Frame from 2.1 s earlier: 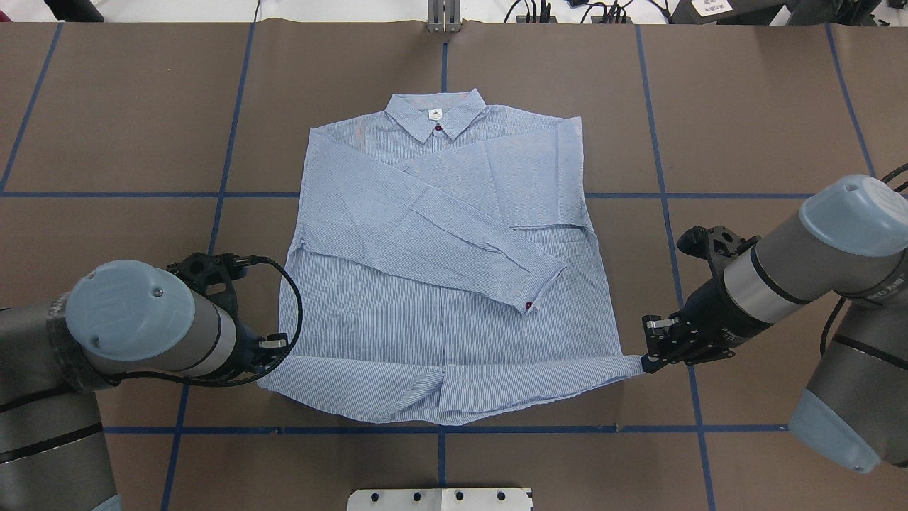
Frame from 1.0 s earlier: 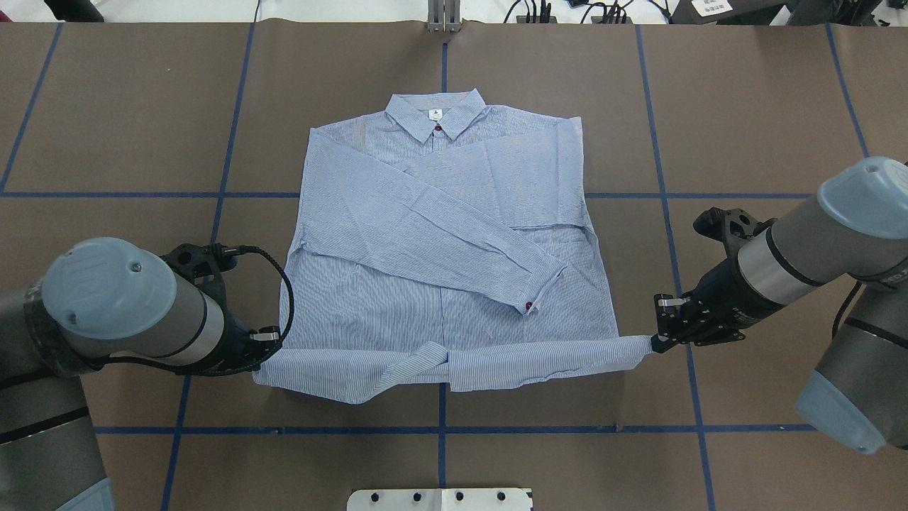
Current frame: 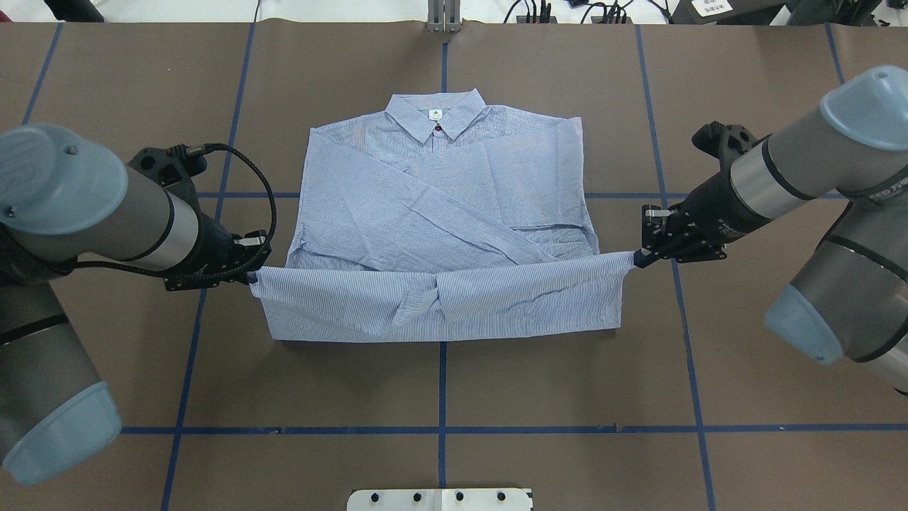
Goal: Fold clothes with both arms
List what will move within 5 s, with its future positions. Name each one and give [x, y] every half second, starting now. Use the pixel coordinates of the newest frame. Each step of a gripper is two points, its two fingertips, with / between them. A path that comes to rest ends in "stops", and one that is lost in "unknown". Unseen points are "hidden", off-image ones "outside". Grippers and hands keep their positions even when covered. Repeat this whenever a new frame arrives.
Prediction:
light blue striped shirt: [445, 234] [447, 223] [448, 211] [446, 204] [441, 198] stops
robot's left gripper: [252, 278]/[253, 278] [282, 219]/[283, 219] [278, 175]/[278, 175] [280, 156]/[281, 156] [269, 136]/[269, 136] [268, 128]/[268, 128] [269, 128]/[270, 128] [271, 127]/[272, 127] [250, 134]/[289, 117] [244, 134]/[293, 113] [246, 132]/[295, 109]
robot's right gripper: [636, 263]/[636, 263] [627, 197]/[628, 197] [627, 149]/[628, 149] [613, 132]/[613, 132] [610, 125]/[610, 125] [611, 120]/[612, 120] [607, 115]/[607, 115] [606, 115]/[607, 116] [590, 102]/[627, 124] [572, 168]/[617, 190] [577, 232]/[624, 251]

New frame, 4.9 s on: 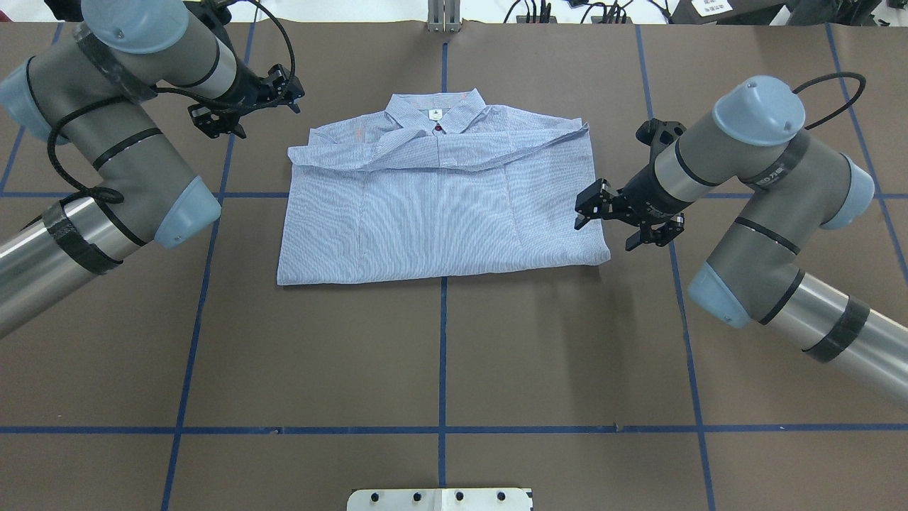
light blue striped shirt: [443, 196] [443, 196] [443, 196] [443, 196] [443, 196] [446, 199] [474, 225] [535, 295] [558, 344] stops
robot's left gripper: [245, 132]/[294, 110] [246, 132]/[295, 109] [244, 131]/[293, 109] [243, 131]/[293, 108] [245, 129]/[295, 106] [246, 128]/[295, 105] [243, 129]/[293, 105] [244, 129]/[295, 105] [249, 139]/[300, 115] [310, 253]/[363, 231] [368, 366]/[417, 342]
robot's right gripper: [577, 226]/[624, 245] [573, 243]/[620, 260] [576, 237]/[618, 252] [576, 247]/[604, 257] [578, 248]/[601, 256] [588, 252]/[589, 253] [628, 307]/[629, 307] [680, 421]/[681, 421] outside [613, 367]/[654, 388] [612, 241]/[661, 272]

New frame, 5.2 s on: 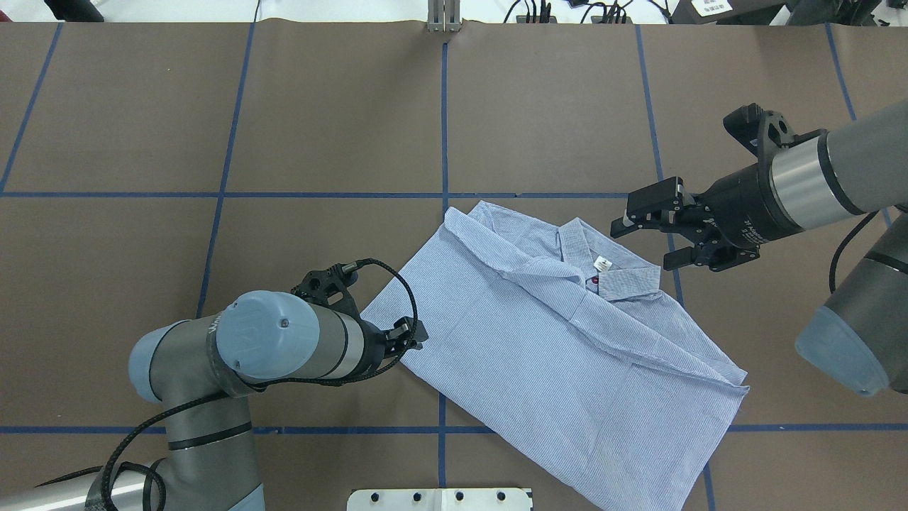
light blue striped shirt: [558, 351] [558, 351] [558, 351] [558, 351] [558, 351] [547, 346] [503, 314] [480, 272] [465, 246] stops
robot's left gripper: [370, 366]/[417, 342] [356, 339]/[398, 316] [348, 330]/[388, 307] [356, 328]/[389, 310] [369, 323]/[388, 313] [372, 299]/[372, 299] [357, 197]/[357, 197] [377, 110]/[378, 109] [372, 93]/[377, 90] [339, 102]/[374, 82] [275, 134]/[324, 114]
robot's right gripper: [613, 233]/[661, 262] [613, 230]/[661, 259] [614, 229]/[662, 258] [616, 227]/[664, 257] [620, 223]/[668, 253] [623, 220]/[670, 250] [626, 214]/[673, 243] [629, 207]/[677, 235] [625, 204]/[673, 231] [581, 209]/[631, 228] [512, 223]/[568, 225]

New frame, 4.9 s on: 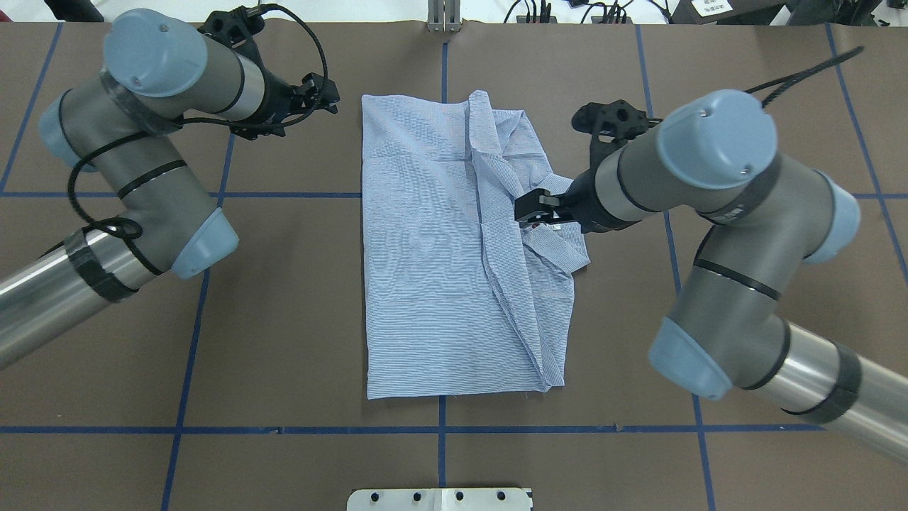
robot's left gripper: [285, 130]/[332, 109] [249, 149]/[300, 130] [248, 152]/[300, 134] [251, 154]/[302, 136] [252, 155]/[303, 137] [257, 154]/[308, 135] [267, 155]/[318, 134] [295, 193]/[346, 174] [351, 294]/[400, 273] [357, 355]/[405, 337] [355, 380]/[399, 364]
robot's right gripper: [524, 222]/[579, 227] [471, 223]/[523, 214] [472, 230]/[519, 214] [478, 239]/[524, 220] [493, 238]/[538, 217] [542, 221]/[586, 198] [600, 205]/[645, 177] [578, 217]/[627, 195] [577, 239]/[631, 227] [570, 253]/[624, 247] [565, 256]/[620, 251]

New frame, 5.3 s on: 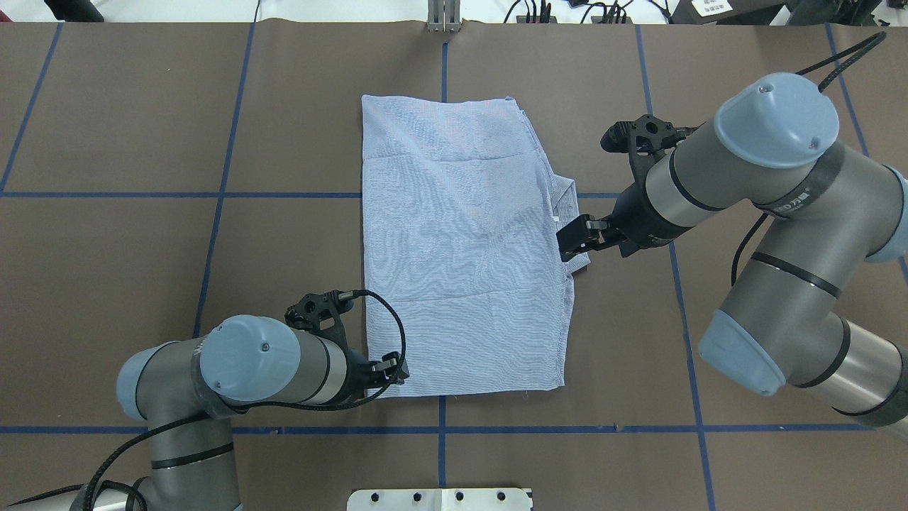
robot's left gripper: [362, 388]/[400, 375] [374, 397]/[401, 389] [379, 392]/[395, 386] [387, 379]/[388, 379] [384, 360]/[384, 360] [386, 355]/[386, 355] stops
robot's right gripper: [564, 256]/[619, 251] [564, 256]/[619, 251] [564, 256]/[619, 251] [549, 264]/[606, 270] [506, 314]/[563, 334] [508, 354]/[561, 381] [517, 360]/[567, 390] [518, 369]/[566, 399] [519, 373]/[567, 402] stops

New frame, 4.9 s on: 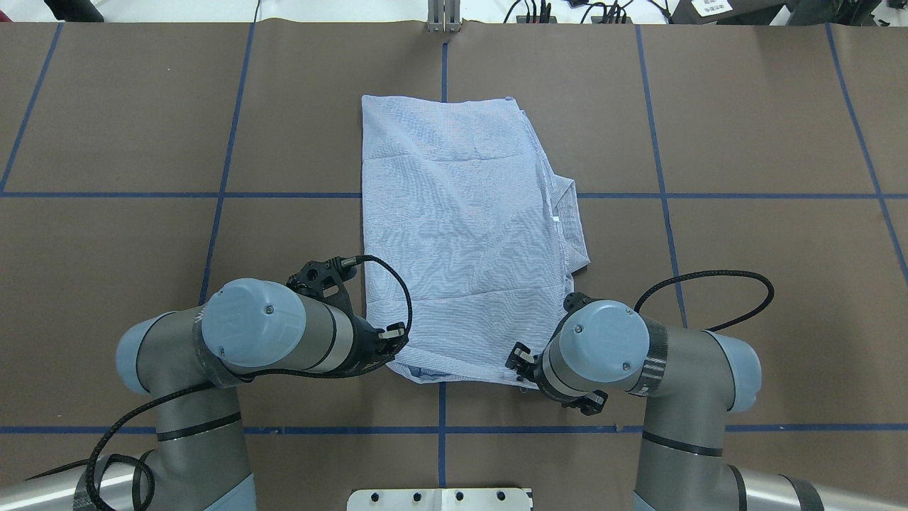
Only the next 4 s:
light blue striped shirt: [465, 243] [465, 243] [465, 243] [465, 243] [467, 266] [460, 315] [447, 374] [449, 359] [450, 344]
robot's left gripper: [389, 354]/[390, 353] [387, 354]/[388, 354] [387, 354]/[388, 354] [388, 354]/[389, 353] [372, 367]/[372, 367] [345, 446]/[346, 446] outside [318, 460]/[319, 460] [343, 342]/[344, 342]
robot's right gripper: [521, 374]/[566, 400] [527, 376]/[551, 390] [535, 370]/[536, 371] [529, 364]/[530, 364] [525, 392]/[526, 393] [528, 446]/[530, 447] [540, 483]/[542, 483] [536, 423]/[537, 424] [525, 334]/[526, 335]

